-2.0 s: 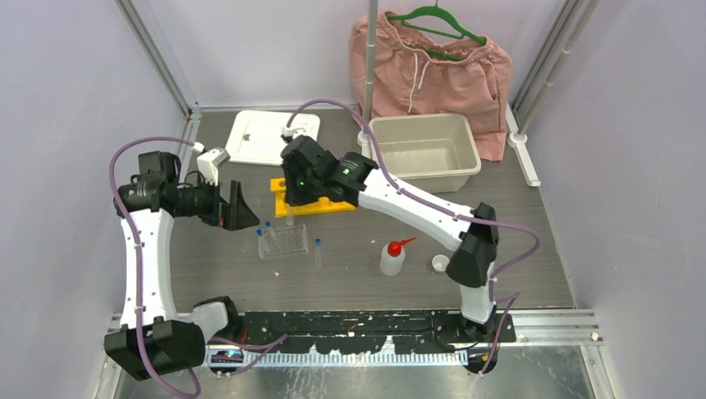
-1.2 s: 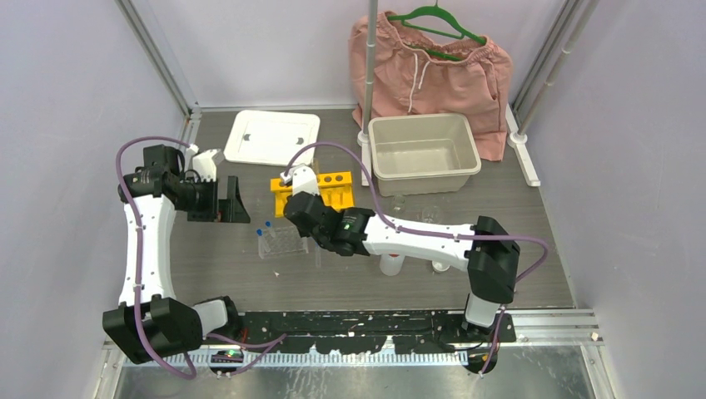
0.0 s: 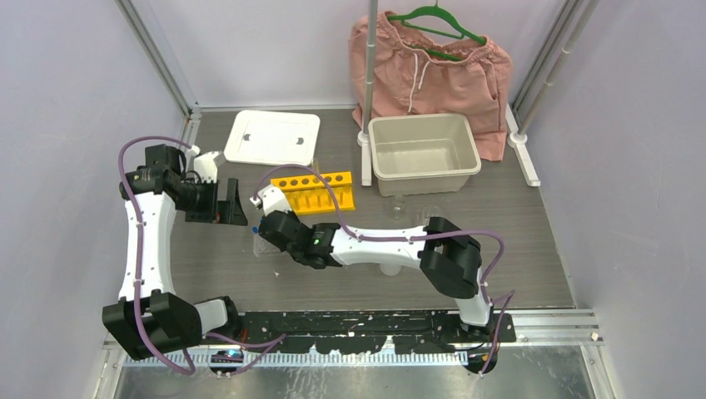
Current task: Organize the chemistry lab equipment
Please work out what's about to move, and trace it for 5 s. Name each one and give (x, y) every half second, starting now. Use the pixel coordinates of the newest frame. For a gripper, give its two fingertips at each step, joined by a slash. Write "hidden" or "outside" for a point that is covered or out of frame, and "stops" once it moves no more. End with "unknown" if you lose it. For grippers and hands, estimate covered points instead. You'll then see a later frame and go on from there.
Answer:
robot's right gripper: (280, 228)/(283, 226) (271, 231)/(274, 229) (266, 234)/(269, 231) (264, 234)/(267, 231) (269, 238)/(272, 236) (271, 242)/(279, 236) (275, 229)/(298, 219) (316, 236)/(336, 233) (320, 248)/(336, 245) (317, 245)/(332, 243) (310, 244)/(325, 243)

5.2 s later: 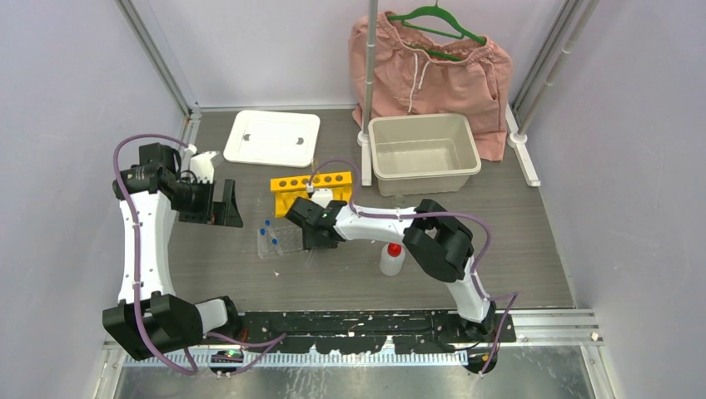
blue-capped test tube: (312, 251) (320, 251) (312, 209) (270, 196) (255, 200) (250, 202) hidden (260, 203) (265, 205) (281, 212) (297, 222)
robot's left gripper: (213, 221)/(242, 223) (213, 221)/(242, 223) (225, 217)/(249, 219) (240, 212)/(259, 215) (246, 211)/(258, 214) (252, 212)/(255, 213) (250, 216)/(252, 217) (250, 219)/(252, 220) (250, 221)/(252, 222) (234, 214)/(257, 221) (225, 214)/(251, 214)
robot's right gripper: (311, 246)/(324, 245) (319, 244)/(323, 244) (313, 199)/(317, 199) (265, 176)/(270, 176) (248, 182)/(253, 181) (238, 185)/(243, 184) (231, 183)/(252, 181) (236, 196)/(250, 194) (238, 197)/(243, 197) (283, 197)/(288, 196) (284, 212)/(288, 209)

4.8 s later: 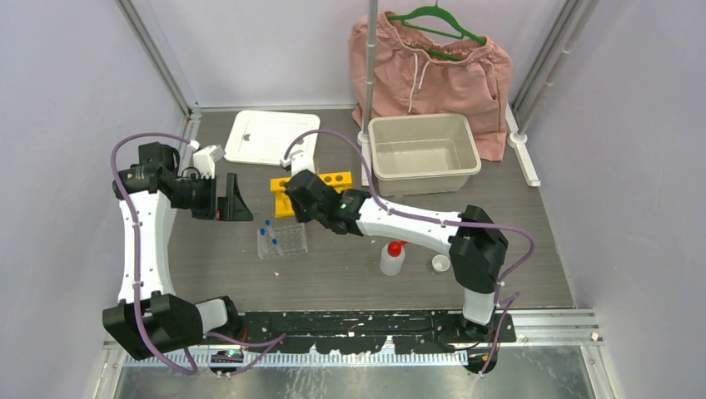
small glass flask: (397, 205) (397, 205) (397, 205) (397, 205) (397, 205) (397, 205) (397, 205) (397, 205) (397, 205) (397, 205) (400, 179)
robot's right gripper: (294, 207)/(298, 205) (278, 221)/(282, 218) (281, 221)/(285, 218) (283, 222)/(286, 219) (285, 225)/(289, 222) (287, 232)/(308, 220) (380, 187)/(408, 188) (418, 208)/(435, 212) (401, 198)/(411, 200) (401, 201)/(408, 202) (399, 204)/(401, 204)

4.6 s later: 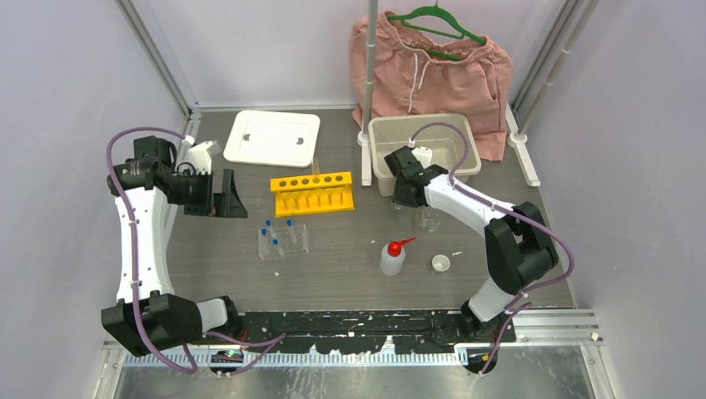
small glass flask: (397, 205) (401, 170) (406, 135) (428, 142) (437, 154) (441, 157) (442, 156) (442, 154) (442, 154) hidden hidden
robot's right gripper: (401, 200)/(406, 201) (398, 199)/(400, 200) (409, 122)/(411, 123) (435, 133)/(437, 134) (442, 147)/(444, 147) (435, 146)/(453, 154) (418, 151)/(439, 158) (417, 209)/(432, 212) (422, 215)/(423, 216) (421, 184)/(421, 184) (409, 128)/(409, 128)

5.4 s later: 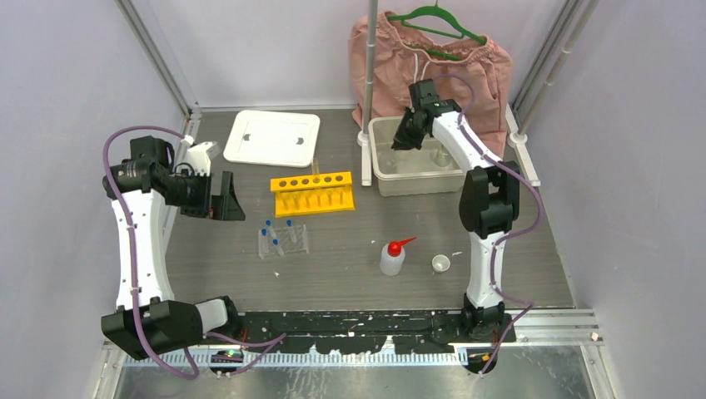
small white cup: (440, 263) (440, 263) (440, 263) (440, 263) (440, 263) (440, 263) (442, 237) (446, 166) (446, 161) (442, 169) hidden
robot's right gripper: (394, 148)/(394, 148) (388, 150)/(390, 152) (388, 141)/(410, 152) (411, 185)/(436, 193) (426, 245)/(446, 254) (426, 258)/(439, 264) (432, 242)/(434, 243) (453, 156)/(454, 157) (444, 160)/(445, 161) (440, 171)/(444, 173) (434, 139)/(453, 149)

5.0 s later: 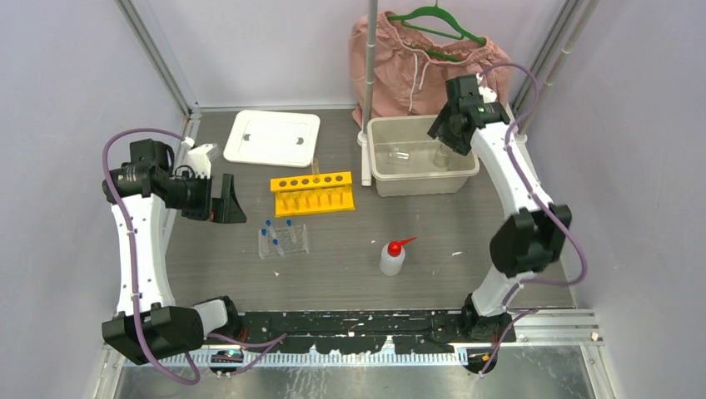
wash bottle with red nozzle: (393, 258) (393, 258) (393, 258) (392, 250) (408, 172) (409, 152) (406, 163) (415, 168) stops
robot's left gripper: (218, 214)/(246, 218) (218, 214)/(246, 217) (218, 214)/(246, 217) (218, 214)/(246, 217) (218, 214)/(246, 217) (217, 213)/(245, 216) (218, 212)/(245, 214) (227, 190)/(253, 191) (227, 136)/(255, 136) (225, 143)/(249, 142) (215, 157)/(231, 153)
robot's right gripper: (435, 139)/(453, 149) (388, 222)/(418, 223) (382, 245)/(407, 243) (386, 240)/(399, 239) (419, 155)/(431, 161) (414, 141)/(424, 148) (410, 151)/(428, 163) (424, 151)/(447, 162) (418, 132)/(442, 142) (413, 155)/(431, 160) (407, 160)/(421, 163)

